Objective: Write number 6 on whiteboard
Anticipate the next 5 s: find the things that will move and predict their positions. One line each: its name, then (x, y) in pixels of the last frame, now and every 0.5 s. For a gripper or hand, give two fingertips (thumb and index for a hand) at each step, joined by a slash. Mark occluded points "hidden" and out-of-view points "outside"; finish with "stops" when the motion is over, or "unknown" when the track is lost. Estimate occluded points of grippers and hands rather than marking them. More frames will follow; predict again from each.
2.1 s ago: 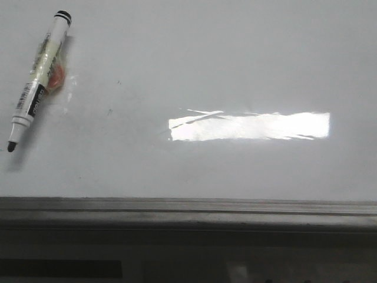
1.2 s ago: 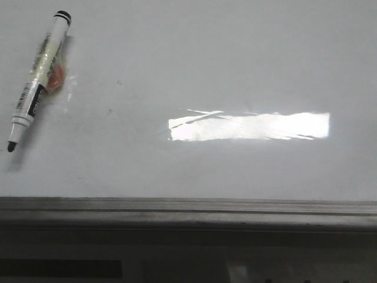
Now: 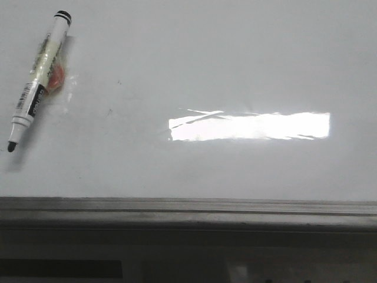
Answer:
white marker with taped red magnet: (39, 80) (39, 80) (39, 80) (39, 79) (38, 78) (38, 78) (42, 78) (53, 76) (56, 75) (68, 70) (80, 65)
left gripper: outside outside outside outside outside outside (30, 96)/(11, 97) (51, 123)/(35, 116) (51, 124)/(36, 113) (59, 129)/(42, 108) (66, 133)/(49, 102)

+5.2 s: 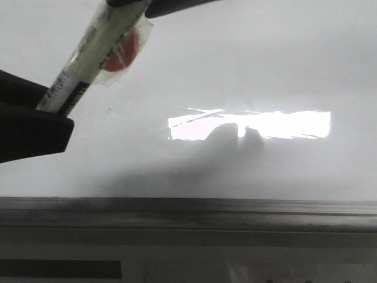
white marker with taped red magnet: (84, 62) (136, 39) (165, 15) (163, 13) (148, 30) (110, 28) (71, 26) (66, 25) (61, 21) (52, 67) (50, 90)
left gripper: (70, 135)/(52, 100) outside outside outside outside outside (62, 64)/(39, 35) (63, 89)/(41, 63) (60, 89)/(38, 69) (58, 121)/(35, 113) (68, 122)/(32, 134)

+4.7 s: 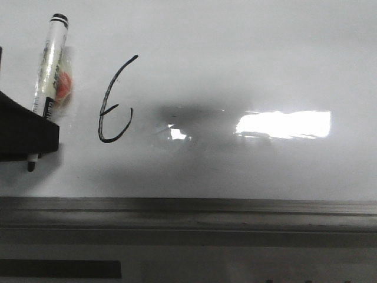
black whiteboard eraser: hidden hidden hidden hidden hidden (183, 114) (162, 78) (148, 71) (150, 116) (243, 79) (317, 50)
left gripper: (58, 138)/(34, 134) (75, 111)/(31, 133) (48, 64)/(8, 92) outside outside outside outside outside outside outside outside
human hand: outside outside outside outside outside (239, 122)/(169, 100) (213, 84)/(148, 65) (198, 78)/(133, 60) (214, 123)/(134, 102) (291, 68)/(234, 65) (353, 25)/(315, 35)

